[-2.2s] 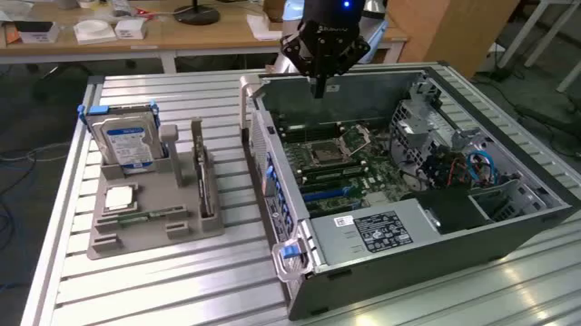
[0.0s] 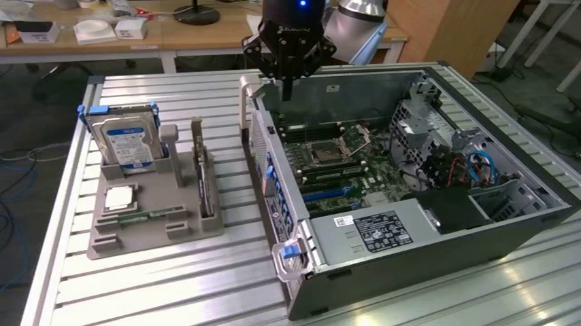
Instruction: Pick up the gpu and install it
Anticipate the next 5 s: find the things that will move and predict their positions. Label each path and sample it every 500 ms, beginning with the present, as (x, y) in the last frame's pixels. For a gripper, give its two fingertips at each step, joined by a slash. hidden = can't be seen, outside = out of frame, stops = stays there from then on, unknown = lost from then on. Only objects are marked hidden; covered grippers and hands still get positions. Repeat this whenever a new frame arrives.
gripper: (282, 99)/(282, 99) (273, 100)/(272, 100) (263, 101)/(263, 101) (252, 102)/(252, 102) (240, 103)/(240, 103) (226, 105)/(226, 105) (214, 106)/(213, 106) (201, 108)/(201, 108) (190, 109)/(189, 109) (181, 110)/(181, 110) (181, 110)/(181, 110)

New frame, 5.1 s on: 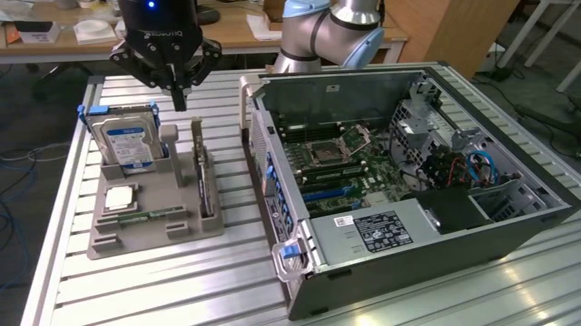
gripper: (181, 110)/(181, 110) (181, 110)/(181, 110) (182, 110)/(181, 110) (190, 109)/(172, 110) (196, 108)/(164, 110) (199, 106)/(159, 111) (199, 107)/(159, 113) (199, 109)/(159, 115) (200, 112)/(160, 117) (201, 117)/(162, 123) (201, 123)/(163, 128)

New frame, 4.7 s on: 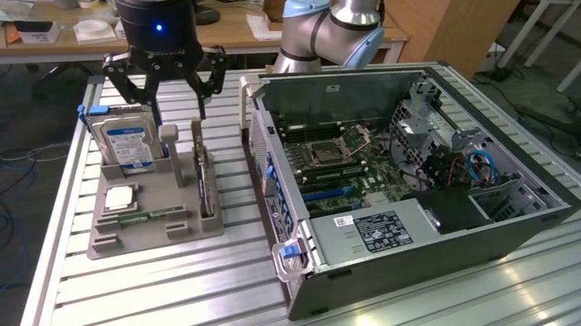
gripper: (201, 120)/(162, 125) (202, 125)/(163, 130) (202, 131)/(164, 136) (204, 138)/(166, 143) (206, 142)/(168, 147) (209, 146)/(172, 151) (209, 150)/(173, 155) (210, 154)/(174, 159) (210, 158)/(175, 163) (211, 161)/(176, 166) (211, 165)/(177, 169)

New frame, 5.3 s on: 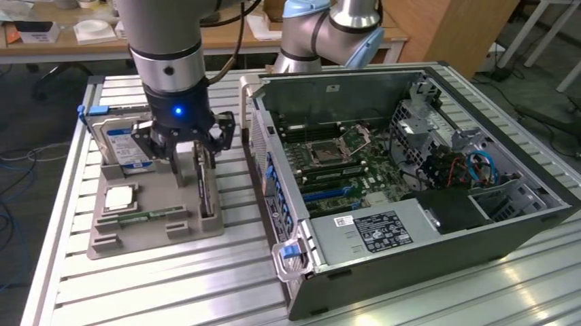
gripper: (212, 167)/(178, 172) (213, 170)/(179, 174) (216, 171)/(183, 176) (216, 172)/(183, 177) (216, 172)/(184, 176) (216, 174)/(184, 178) (216, 175)/(185, 180) (216, 175)/(185, 180) (216, 176)/(185, 180) (209, 178)/(192, 180) (206, 178)/(196, 180)

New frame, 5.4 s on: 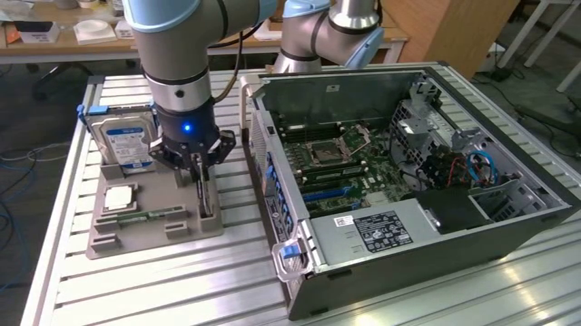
graphics card: (201, 174) (200, 173) (200, 173) (200, 172) (200, 171) (199, 169) (199, 167) (199, 164) (198, 161) stops
gripper: (206, 178)/(196, 180) (206, 178)/(196, 180) (206, 178)/(196, 180) (205, 176)/(196, 178) (205, 174)/(195, 175) (205, 171)/(195, 172) (204, 167)/(194, 169) (204, 163)/(193, 165) (203, 160)/(193, 161) (202, 157)/(192, 159) (202, 155)/(192, 156)

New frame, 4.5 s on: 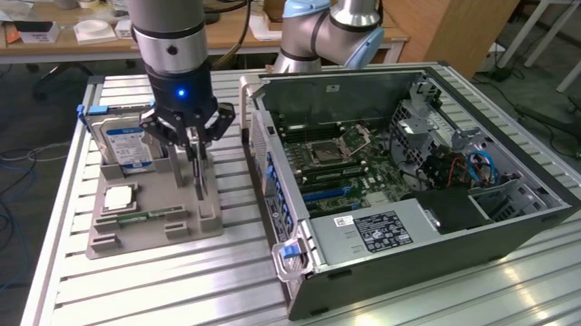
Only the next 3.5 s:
graphics card: (197, 158) (197, 157) (196, 154) (196, 151) (195, 149) (195, 145) (194, 140) (193, 134)
gripper: (202, 157)/(192, 159) (202, 155)/(192, 156) (202, 153)/(191, 154) (201, 150)/(191, 151) (201, 147)/(190, 148) (201, 144)/(190, 145) (200, 138)/(189, 139) (199, 132)/(188, 134)

